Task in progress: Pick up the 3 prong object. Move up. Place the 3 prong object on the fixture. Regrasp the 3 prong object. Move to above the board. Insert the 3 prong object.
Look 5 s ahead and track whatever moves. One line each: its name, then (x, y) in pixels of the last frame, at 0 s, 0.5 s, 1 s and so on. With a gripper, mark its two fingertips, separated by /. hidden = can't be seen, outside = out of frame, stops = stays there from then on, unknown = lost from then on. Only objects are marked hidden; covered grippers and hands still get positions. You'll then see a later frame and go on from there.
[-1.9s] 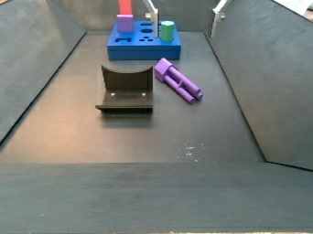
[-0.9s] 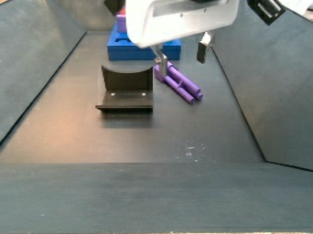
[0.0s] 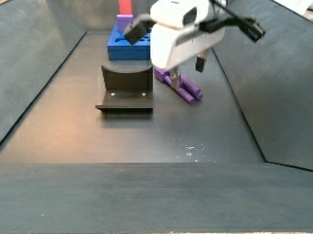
purple three-prong object: (178, 80) (178, 80) (181, 80) (182, 78) (183, 75) (183, 67) (184, 53) (187, 28) (183, 12) (173, 7) (157, 5)
gripper: (177, 86)/(197, 72) (180, 99)/(202, 86) (186, 96)/(197, 90) (190, 96)/(200, 90) (187, 97)/(197, 92) (189, 84)/(200, 78) (191, 69)/(202, 64) (195, 44)/(208, 39) (191, 25)/(205, 22) (167, 19)/(185, 19) (147, 17)/(165, 18)

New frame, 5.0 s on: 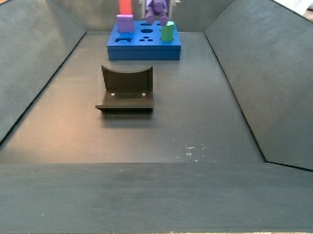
purple three-prong object: (157, 5) (143, 9) (127, 13) (124, 9) (127, 38) (127, 63) (126, 71) stops
gripper: (147, 17)/(165, 18) (132, 23)/(151, 24) (117, 31)/(137, 32) (114, 31)/(134, 30) (118, 60)/(136, 59) (120, 88)/(135, 87) (112, 96)/(141, 95) (105, 81)/(142, 80) (100, 56)/(141, 54) (97, 18)/(138, 15) outside

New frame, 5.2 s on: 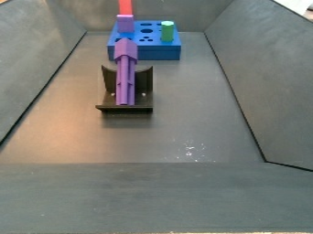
purple three-prong object: (126, 71) (126, 71) (126, 71) (126, 71) (126, 71) (126, 71) (126, 71) (126, 71) (126, 64) (126, 43) (126, 17)
gripper: outside outside outside outside outside outside (108, 31)/(146, 28) (110, 54)/(145, 52) (121, 66)/(136, 65) (120, 40)/(135, 39) (119, 10)/(136, 8)

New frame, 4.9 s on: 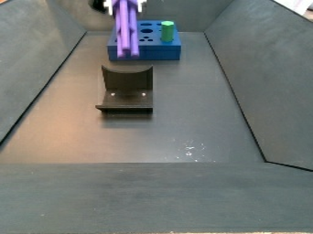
purple three-prong object: (126, 21) (127, 1) hidden hidden hidden hidden hidden hidden (160, 0) (154, 0) (149, 3)
gripper: (119, 17)/(136, 15) outside outside outside outside outside outside outside outside outside outside

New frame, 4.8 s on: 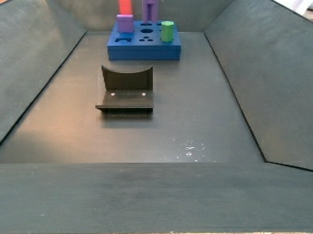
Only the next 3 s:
purple three-prong object: (150, 1) (146, 6) (145, 15) stops
gripper: outside outside (148, 0)/(152, 3) (149, 2)/(152, 4) (148, 2)/(153, 4) (148, 2)/(154, 4) (149, 4)/(154, 7)

